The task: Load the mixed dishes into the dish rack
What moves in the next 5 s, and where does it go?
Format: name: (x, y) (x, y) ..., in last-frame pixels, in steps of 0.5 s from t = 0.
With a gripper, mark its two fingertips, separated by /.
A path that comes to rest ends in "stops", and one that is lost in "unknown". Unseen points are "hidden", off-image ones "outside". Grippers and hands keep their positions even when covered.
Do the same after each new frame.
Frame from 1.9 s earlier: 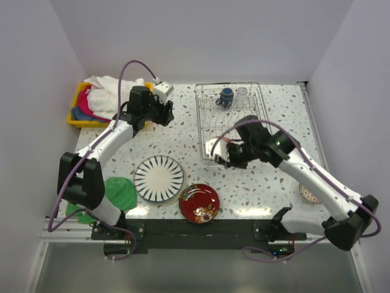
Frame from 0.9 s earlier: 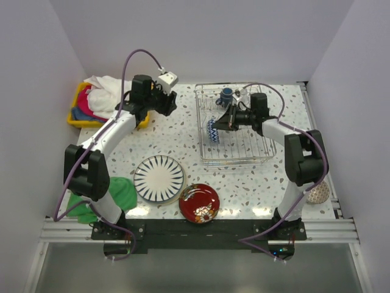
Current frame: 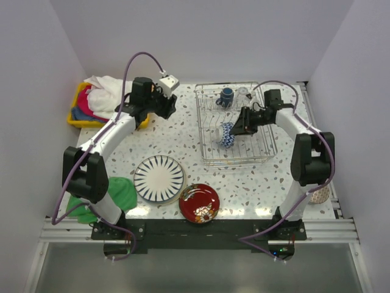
blue and white patterned bowl: (225, 134) (231, 139) (231, 139) (231, 139) (231, 139) (231, 139) (231, 139) (235, 140) (247, 144) (250, 145) (250, 145)
brown patterned bowl: (317, 192) (311, 187) (311, 187) (311, 187) hidden (319, 144) (306, 119) (301, 112) (296, 116) (259, 108) (223, 116)
robot's left gripper: (168, 103)/(176, 109) (172, 103)/(180, 110) (175, 103)/(183, 108) (177, 98)/(185, 104) (177, 97)/(185, 103) (193, 101)/(193, 101) (216, 120)/(216, 120) (224, 135)/(224, 135) (239, 140)/(239, 140) (218, 115)/(218, 115) (172, 92)/(173, 92)
robot's right gripper: (230, 133)/(233, 134) (266, 136)/(273, 133) (301, 177)/(308, 174) (297, 191)/(304, 189) (301, 192)/(301, 192) (310, 146)/(311, 146) (295, 118)/(295, 118) (290, 111)/(291, 111) (286, 116)/(287, 116) (259, 106)/(259, 106) (220, 117)/(221, 117)

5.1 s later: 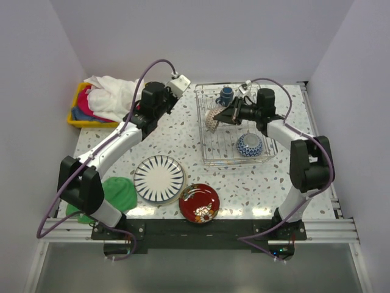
brown patterned bowl: (214, 120) (214, 127) (216, 135) (223, 141) (227, 143) stops
robot's left gripper: (172, 95)/(172, 95) (171, 94)/(172, 95) (173, 95)/(173, 96) (175, 96)/(177, 98) (177, 103)/(181, 107) (170, 141)/(173, 148) (163, 153)/(167, 161) (142, 146)/(148, 154) (143, 151)/(148, 157) (144, 157)/(149, 164) (146, 161)/(147, 163)
robot's right gripper: (215, 118)/(215, 118) (213, 128)/(213, 128) (215, 137)/(216, 137) (236, 142)/(241, 142) (239, 137)/(246, 135) (231, 140)/(239, 133) (228, 164)/(236, 154) (220, 163)/(228, 154) (213, 152)/(223, 142) (216, 101)/(231, 95) (215, 118)/(229, 112)

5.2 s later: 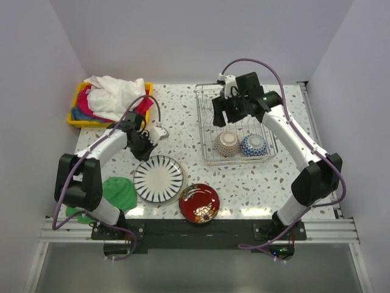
white plate with dark stripes: (158, 179) (157, 175) (157, 173) (157, 172) (157, 172) (194, 113) (239, 86) (257, 91) (259, 96) (255, 102) (256, 104)
robot's left gripper: (148, 159)/(148, 159) (146, 155)/(146, 155) (148, 149)/(148, 149) (150, 148)/(150, 148) (148, 146)/(149, 147) (137, 72)/(144, 77) (146, 91)/(152, 94) (146, 94)/(152, 97) (147, 96)/(153, 99) (147, 97)/(153, 100) (149, 101)/(155, 104)
robot's right gripper: (214, 123)/(228, 117) (210, 138)/(219, 131) (184, 149)/(187, 144) (170, 159)/(172, 156) (166, 158)/(167, 158) (194, 116)/(195, 115) (257, 69)/(259, 69) (266, 86)/(268, 86) (269, 87)/(271, 86) (263, 97)/(264, 97) (257, 100)/(275, 96)

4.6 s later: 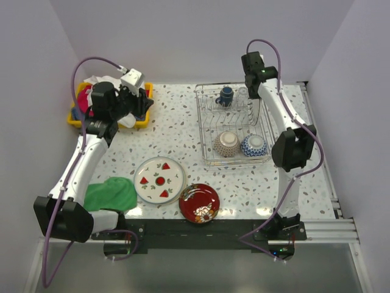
robot's left gripper: (147, 97)/(153, 100) (151, 103)/(157, 107) (182, 156)/(184, 160) (190, 178)/(191, 184) (197, 185)/(197, 186) (194, 185)/(194, 185) (185, 191)/(185, 191) (190, 203)/(190, 203) (201, 202)/(201, 202) (204, 202)/(204, 202) (205, 202)/(205, 202)
robot's right gripper: (262, 97)/(264, 96) (257, 99)/(277, 95) (257, 115)/(278, 110) (242, 154)/(259, 146) (242, 160)/(258, 152) (236, 159)/(251, 151) (226, 174)/(239, 168) (225, 192)/(239, 193) (216, 189)/(227, 192) (212, 192)/(219, 193) (220, 197)/(229, 198)

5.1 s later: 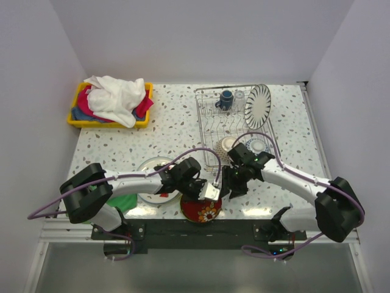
blue and white patterned bowl: (257, 148) (257, 148) (257, 148) hidden (252, 139) stops
brown patterned bowl: (229, 149) (229, 149) (228, 147) (226, 138) stops
white plate with dark stripes: (258, 107) (258, 107) (258, 106) (258, 99) stops
red floral plate: (201, 203) (201, 203) (201, 203) (201, 203) (201, 203) (201, 203) (201, 203) (201, 201) (204, 194) (206, 193) (207, 193)
wire dish rack: (235, 128) (235, 128) (235, 126) (235, 118) stops
dark blue mug: (225, 101) (225, 101) (226, 99) (228, 92) stops
clear glass: (239, 100) (239, 100) (239, 99) (241, 92) stops
robot's left gripper: (205, 202)/(205, 202) (206, 201)/(206, 201) (206, 201)/(206, 201) (207, 201)/(207, 201) (209, 200)/(209, 200) (210, 200)/(210, 200) (210, 199)/(210, 199) (202, 186)/(202, 190) (189, 173)/(190, 181) (193, 176)/(194, 183) (195, 180)/(195, 181)
robot's right gripper: (220, 196)/(229, 197) (228, 188)/(228, 188) (222, 170)/(222, 170) (228, 154)/(229, 154) (223, 183)/(234, 186) (217, 194)/(225, 196) (218, 195)/(218, 195) (219, 188)/(219, 188) (219, 182)/(219, 182) (220, 179)/(220, 179) (220, 179)/(220, 178)

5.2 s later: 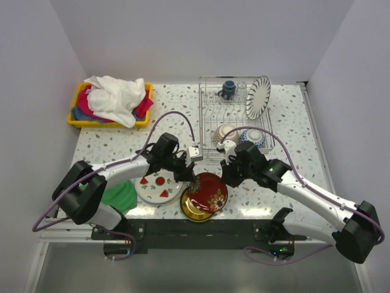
red floral plate: (208, 193) (210, 192) (216, 164) (235, 100) (245, 90) (250, 92) (249, 98) stops
robot's left gripper: (196, 180)/(196, 180) (199, 181)/(199, 181) (193, 139)/(196, 146) (172, 106)/(172, 106) (172, 113)/(172, 113) (174, 116)/(174, 116) (175, 117)/(175, 117) (178, 127)/(179, 128) (192, 176)/(192, 176) (191, 195)/(191, 195) (204, 196)/(204, 196)
robot's right gripper: (221, 181)/(221, 181) (215, 186)/(216, 185) (217, 152)/(218, 151) (246, 90)/(247, 90) (252, 83)/(253, 83) (259, 85)/(259, 85) (254, 94)/(257, 93) (253, 96)/(269, 93) (247, 138)/(251, 137) (229, 182)/(238, 181) (213, 198)/(224, 197)

